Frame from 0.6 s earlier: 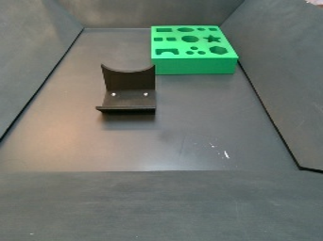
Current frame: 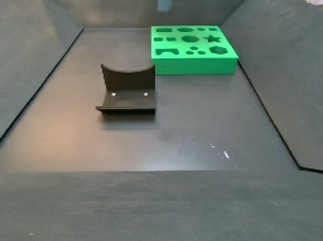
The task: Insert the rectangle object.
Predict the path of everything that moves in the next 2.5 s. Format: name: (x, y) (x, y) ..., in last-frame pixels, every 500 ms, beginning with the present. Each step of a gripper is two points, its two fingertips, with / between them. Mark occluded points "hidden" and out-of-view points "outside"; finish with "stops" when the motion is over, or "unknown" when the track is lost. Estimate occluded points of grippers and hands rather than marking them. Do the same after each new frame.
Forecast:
blue rectangular block: (165, 3) (156, 13) (158, 14) (159, 14) (161, 14) (168, 21)
robot gripper: outside (147, 6)/(160, 9) (152, 8)/(160, 11) (156, 9)/(159, 12) (161, 9)/(158, 12) (169, 17)/(165, 21)

